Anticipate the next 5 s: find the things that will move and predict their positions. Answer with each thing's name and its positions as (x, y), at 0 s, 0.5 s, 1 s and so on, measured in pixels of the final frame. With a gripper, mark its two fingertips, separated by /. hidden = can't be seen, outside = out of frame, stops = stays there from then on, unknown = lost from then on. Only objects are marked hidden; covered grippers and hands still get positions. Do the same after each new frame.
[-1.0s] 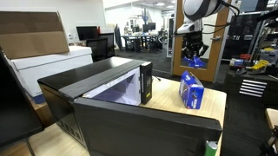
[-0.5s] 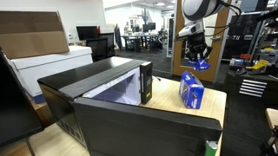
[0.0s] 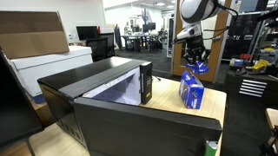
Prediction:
blue snack packet: (198, 68) (196, 74) (196, 76) (196, 78) stops
gripper: (198, 70)/(200, 70) (197, 75)/(199, 75) (196, 79)/(199, 78) (195, 80)/(199, 79) (190, 81)/(203, 77) (186, 77)/(203, 72) (183, 73)/(199, 69) (171, 70)/(189, 68) (165, 55)/(185, 54) (156, 57)/(174, 54) (166, 56)/(180, 52)

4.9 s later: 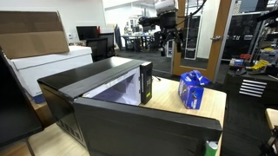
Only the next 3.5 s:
gripper: (164, 56)/(179, 52) (176, 57)/(187, 52) (178, 61)/(188, 56) (169, 55)/(183, 54) (157, 46)/(177, 47) (146, 43)/(167, 46) (145, 44)/(165, 48) (149, 47)/(168, 51)

